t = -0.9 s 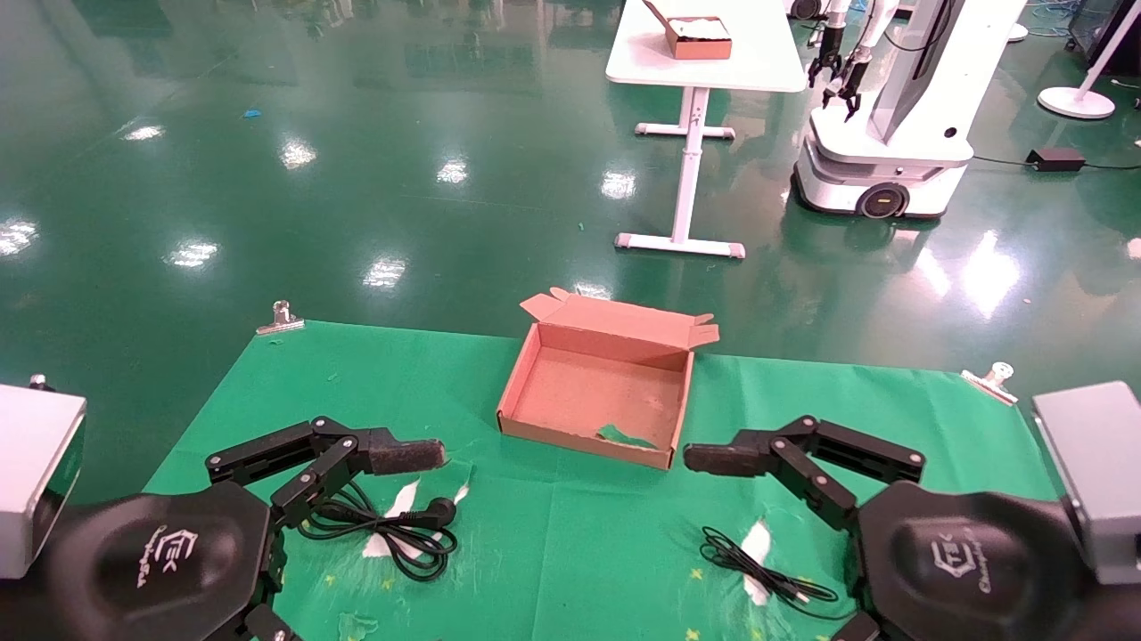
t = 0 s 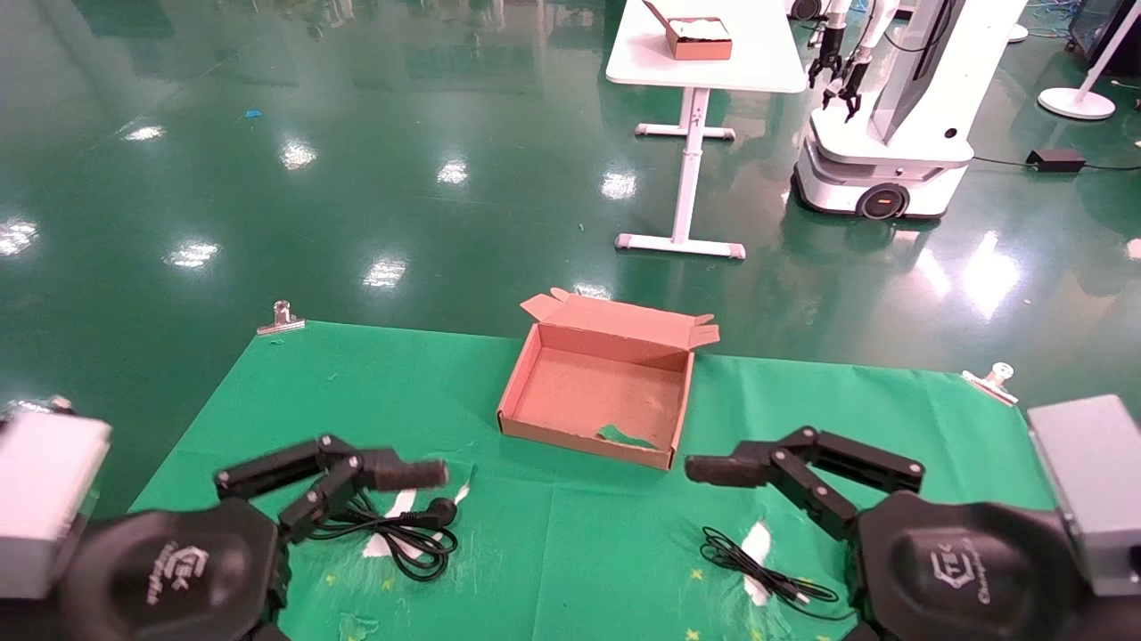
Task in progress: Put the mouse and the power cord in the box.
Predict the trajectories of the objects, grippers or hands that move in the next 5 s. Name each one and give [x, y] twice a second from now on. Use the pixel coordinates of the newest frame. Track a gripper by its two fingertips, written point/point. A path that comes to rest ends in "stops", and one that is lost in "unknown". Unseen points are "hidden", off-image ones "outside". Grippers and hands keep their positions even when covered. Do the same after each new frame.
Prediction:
black wired mouse: hidden [872, 557] [872, 557] hidden hidden hidden hidden [872, 561] [764, 429] [616, 363] [554, 367]
bundled black power cord: [383, 529] [383, 529] [383, 529] [383, 529] [383, 529] [383, 529] [387, 525] [391, 521] [435, 317] [479, 125] [533, 162]
robot's left gripper: outside/[436, 501] [422, 637]/[431, 533] [377, 569]/[392, 495] [362, 559]/[379, 490] [355, 553]/[372, 486] [358, 549]/[373, 490] [366, 538]/[375, 503] [372, 524]/[375, 512] [421, 371]/[420, 362] [472, 141]/[466, 132] [525, 196]/[521, 187]
robot's right gripper: [712, 628]/[718, 481] [781, 630]/[782, 526] [821, 597]/[814, 518] [792, 586]/[784, 513] [784, 588]/[776, 516] [780, 582]/[774, 521] [774, 568]/[771, 535] [771, 542]/[770, 533] [774, 357]/[775, 354] [657, 258]/[658, 255] [667, 293]/[669, 290]

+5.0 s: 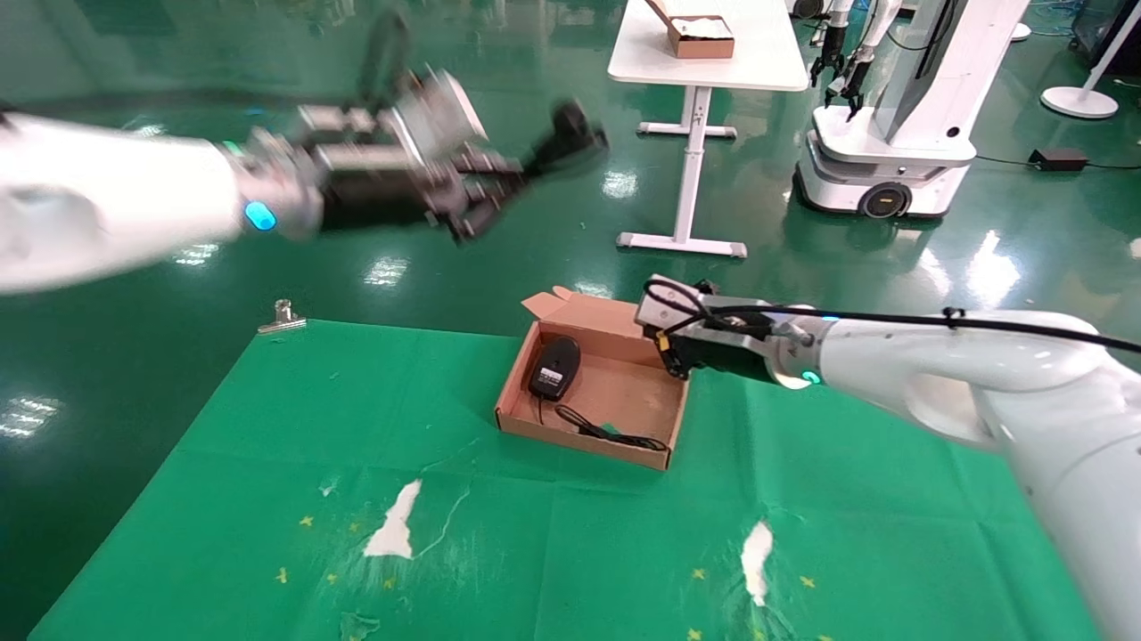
bundled black power cord: [533, 162] [604, 294] [663, 356] [630, 376] [597, 395] [586, 399] stops
robot's left gripper: [525, 196]/[521, 187] [582, 307]/[579, 299] [619, 364]/[618, 355] [590, 393]/[590, 385] [589, 406]/[587, 391] [600, 442]/[588, 404] [582, 464]/[555, 397] [525, 503]/[499, 406] [438, 623]/[434, 469] outside/[423, 484] [427, 639]/[426, 479]
robot's right gripper: [667, 293]/[669, 290] [831, 196]/[832, 192] [883, 144]/[884, 140] [925, 119]/[926, 114] [909, 135]/[913, 122] [816, 223]/[828, 182] [750, 325]/[773, 249] [712, 441]/[736, 336] [701, 597]/[711, 449] [703, 631]/[709, 472] [703, 618]/[710, 463]

